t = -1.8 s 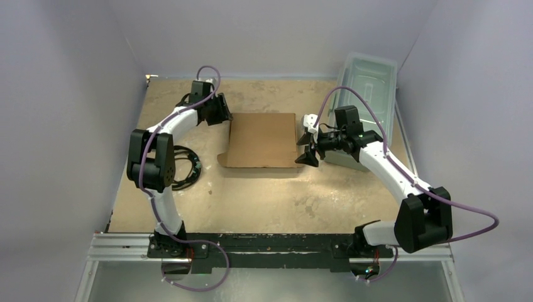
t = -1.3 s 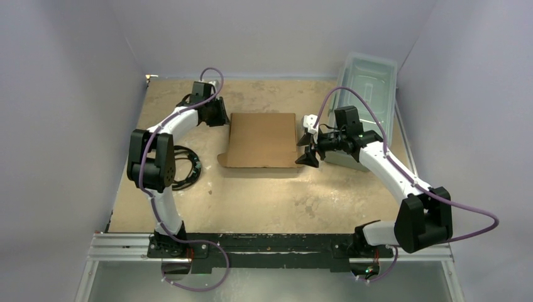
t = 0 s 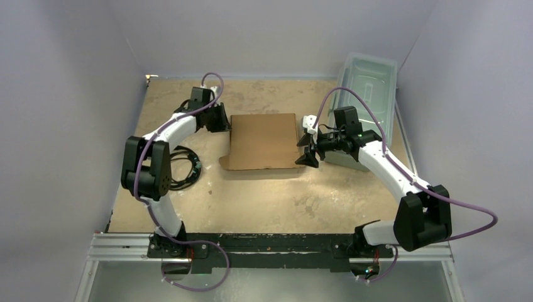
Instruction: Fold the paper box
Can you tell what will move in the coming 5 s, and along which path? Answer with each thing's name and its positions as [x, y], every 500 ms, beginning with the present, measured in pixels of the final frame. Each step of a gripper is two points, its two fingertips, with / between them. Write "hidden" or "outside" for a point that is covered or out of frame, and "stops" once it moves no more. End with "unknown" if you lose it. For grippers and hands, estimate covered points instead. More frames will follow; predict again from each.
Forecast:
robot's left gripper: [229, 129]/[231, 128] [231, 131]/[231, 131] [233, 135]/[233, 135] [232, 140]/[232, 140] [225, 141]/[229, 140] [223, 151]/[233, 146] [227, 142]/[236, 136] [231, 140]/[231, 140] [230, 142]/[233, 140] [232, 142]/[232, 142] [228, 144]/[228, 144]
robot's right gripper: [295, 162]/[297, 147] [296, 163]/[297, 147] [286, 181]/[283, 156] [283, 171]/[283, 146] [290, 161]/[297, 142] [278, 152]/[291, 135] [277, 152]/[290, 136] [282, 168]/[287, 145] [282, 171]/[287, 148] [282, 171]/[286, 148] [278, 149]/[292, 134]

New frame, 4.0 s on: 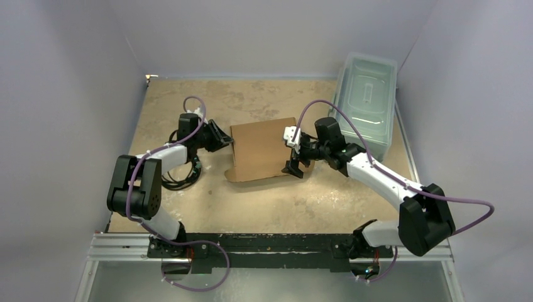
brown cardboard box: [267, 150] [266, 149] [264, 148] [263, 148] [264, 150] [262, 152] [261, 153] [261, 154] [260, 153] [256, 153] [247, 155]
robot's left gripper: [230, 142]/[233, 140] [232, 142]/[232, 142] [227, 144]/[227, 144] [225, 147]/[225, 147] [225, 147]/[225, 147] [224, 151]/[229, 147] [223, 155]/[230, 149] [223, 154]/[229, 149] [225, 153]/[228, 150] [222, 151]/[225, 148] [211, 151]/[216, 148]
robot's right gripper: [282, 171]/[287, 148] [282, 171]/[286, 149] [277, 144]/[293, 130] [277, 123]/[296, 118] [277, 134]/[294, 131] [278, 133]/[289, 132] [276, 128]/[285, 126] [274, 125]/[288, 121] [274, 136]/[287, 134] [273, 136]/[283, 134] [261, 138]/[271, 136]

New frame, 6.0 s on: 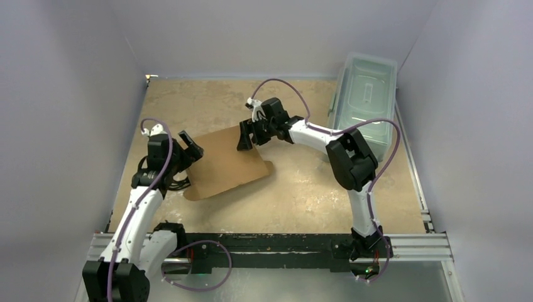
brown cardboard box: [225, 163] [225, 165] [226, 167] [226, 168] [226, 168] [226, 168] [226, 164] [227, 153] [230, 146] [235, 144] [238, 143]
robot's left gripper: [184, 161]/[201, 150] [175, 163]/[194, 148] [180, 172]/[196, 157] [182, 173]/[196, 157] [181, 178]/[193, 160] [188, 175]/[196, 159] [193, 168]/[197, 158] [195, 159]/[197, 148] [205, 149]/[207, 136] [206, 147]/[208, 134] [208, 146]/[209, 133]
robot's right gripper: [238, 148]/[250, 143] [242, 142]/[253, 136] [247, 147]/[256, 143] [248, 145]/[257, 143] [248, 145]/[256, 143] [247, 146]/[256, 143] [248, 145]/[258, 141] [255, 136]/[263, 115] [264, 176]/[261, 148] [248, 172]/[248, 146] [244, 162]/[247, 143]

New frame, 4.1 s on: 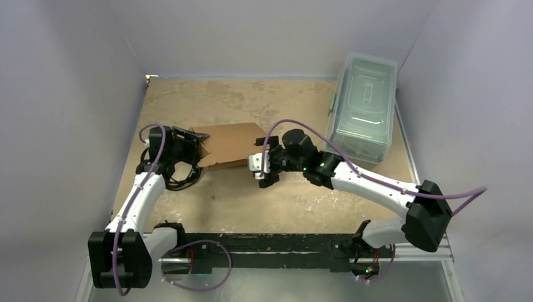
brown cardboard box: [232, 145] [236, 143] [238, 143] [237, 142] [231, 131] [244, 133] [240, 152] [239, 163] [241, 164] [243, 164] [246, 161]
robot's left gripper: [205, 149]/[207, 136] [207, 147]/[209, 133] [208, 146]/[209, 133] [207, 146]/[209, 125] [185, 131]/[193, 112] [174, 145]/[192, 135] [178, 152]/[196, 143] [189, 159]/[206, 151] [196, 164]/[213, 156] [199, 163]/[212, 156] [215, 161]/[219, 159]
robot's right gripper: [257, 173]/[255, 146] [246, 168]/[248, 144] [244, 160]/[247, 144] [245, 159]/[249, 144] [253, 148]/[259, 134] [254, 142]/[259, 133] [251, 146]/[256, 147] [250, 153]/[256, 158] [257, 152]/[268, 152] [270, 139]/[279, 123] [281, 170]/[281, 170]

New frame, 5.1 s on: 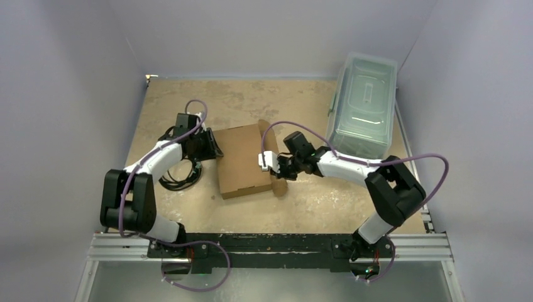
brown cardboard box: [247, 160] [251, 143] [250, 143] stops
robot's left gripper: [218, 156]/[222, 154] [224, 134]/[229, 132] [193, 122]/[215, 119] [201, 143]/[220, 141] [204, 144]/[223, 142] [209, 154]/[225, 149] [215, 153]/[227, 147] [217, 152]/[227, 148] [218, 154]/[227, 150] stops
robot's right gripper: [278, 177]/[278, 177] [271, 167]/[271, 166] [284, 181]/[280, 156] [281, 191]/[276, 176] [276, 179]/[276, 177] [272, 172]/[272, 172] [271, 171]/[271, 171] stops

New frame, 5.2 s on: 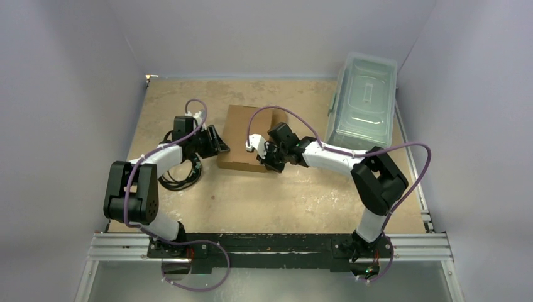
brown cardboard box: [251, 139] [251, 139] [251, 139] [252, 140] [252, 140] [249, 148] stops
robot's left gripper: [222, 152]/[229, 149] [223, 153]/[230, 150] [218, 153]/[228, 148] [212, 154]/[212, 154] [216, 168]/[216, 168] [208, 169]/[208, 169] [206, 180]/[206, 180] [206, 182]/[206, 182] [211, 158]/[211, 158] [206, 143]/[208, 143] [206, 158]/[217, 153]
robot's right gripper: [267, 169]/[267, 169] [267, 174]/[269, 166] [275, 161]/[278, 151] [278, 94]/[278, 94] [270, 104]/[270, 104] [273, 121]/[273, 121] [275, 134]/[275, 134] [276, 145]/[276, 145] [284, 154]/[285, 153] [283, 142]/[288, 132] [274, 137]/[282, 131]

